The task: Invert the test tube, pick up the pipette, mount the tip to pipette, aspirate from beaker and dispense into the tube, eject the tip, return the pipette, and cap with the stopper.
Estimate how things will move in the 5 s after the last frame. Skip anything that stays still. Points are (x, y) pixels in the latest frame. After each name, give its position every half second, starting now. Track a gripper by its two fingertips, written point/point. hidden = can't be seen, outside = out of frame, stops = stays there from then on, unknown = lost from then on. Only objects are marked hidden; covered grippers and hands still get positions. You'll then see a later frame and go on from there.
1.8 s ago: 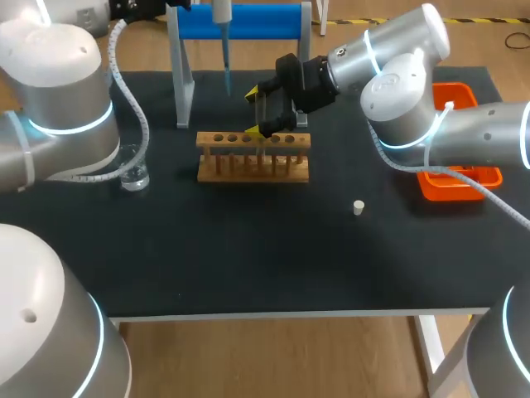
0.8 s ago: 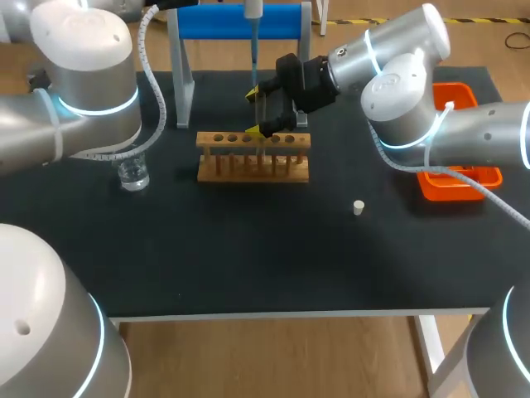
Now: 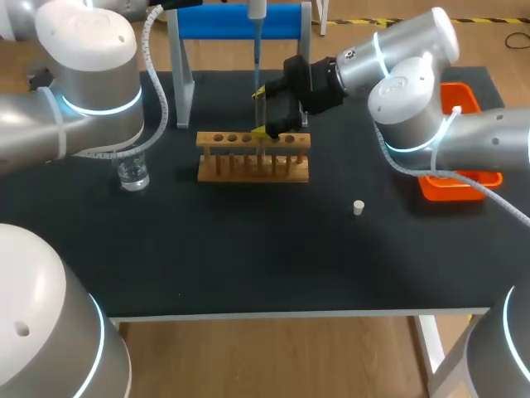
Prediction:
white pipette with blue tip: (257, 12) (259, 15) (260, 17) (260, 20) (258, 23) (256, 23) (257, 23) (259, 25) (256, 28) stops

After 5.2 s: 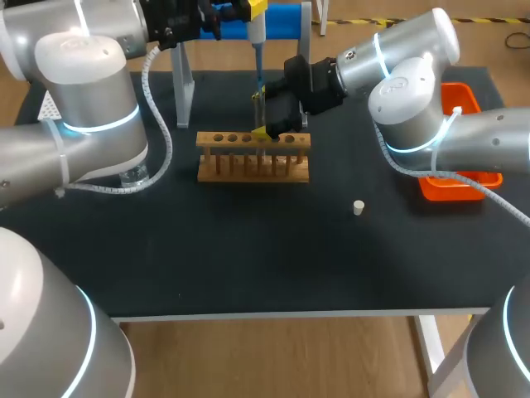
white pipette with blue tip: (257, 32) (257, 35) (257, 38) (258, 40) (258, 41) (259, 43) stops
robot's left gripper: outside outside/(267, 4) (263, 1)/(268, 8) (264, 3)/(269, 11) (266, 8)/(271, 15) (266, 8)/(271, 16) stops

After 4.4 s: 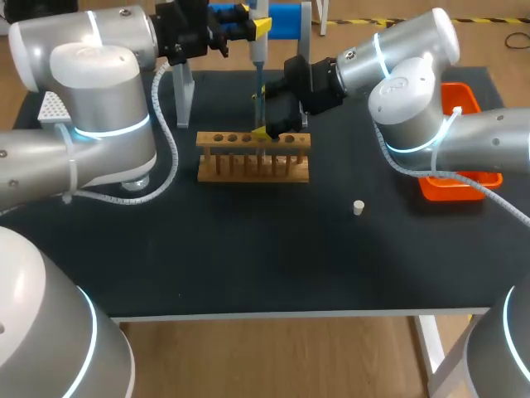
robot's right gripper: (251, 134)/(252, 103) (251, 134)/(252, 103) (255, 133)/(255, 102) (273, 132)/(275, 101) (293, 133)/(297, 103) (301, 119)/(306, 88) (320, 83)/(325, 49) (330, 53)/(334, 16) (324, 12)/outside outside outside

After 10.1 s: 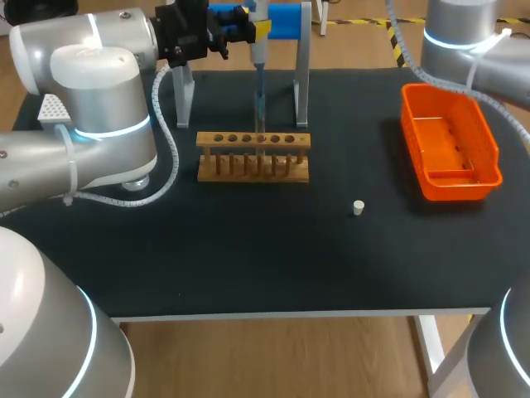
robot's right gripper: outside outside outside outside outside (312, 13)/outside (320, 54)/(314, 27) (313, 83)/(307, 52) (300, 102)/(295, 71) (289, 111)/(287, 81) (279, 115)/(279, 86)

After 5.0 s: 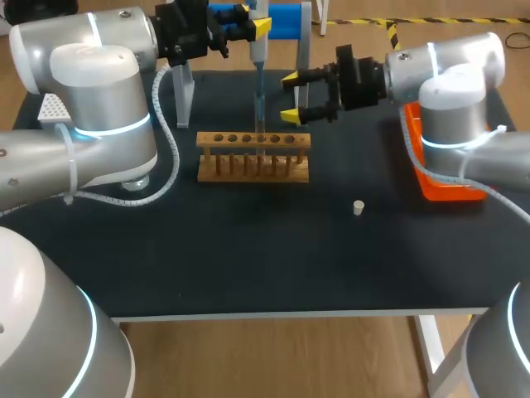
white pipette with blue tip: (259, 46) (259, 46) (259, 46) (259, 46) (259, 46) (259, 46) (259, 46) (259, 46) (260, 44) (261, 40) (262, 36)
robot's left gripper: (265, 13)/(270, 20) (265, 13)/(270, 20) (265, 13)/(270, 20) (265, 13)/(270, 20) (265, 13)/(270, 20) (265, 13)/(270, 20) (265, 13)/(270, 20) (265, 13)/(270, 20) (266, 9)/(271, 16) (268, 4)/(273, 12) outside/(275, 5)
robot's right gripper: (279, 115)/(279, 86) (268, 115)/(269, 87) (259, 117)/(259, 88) (252, 119)/(253, 91) (249, 123)/(250, 94) (245, 128)/(246, 99) (242, 132)/(243, 103) stops

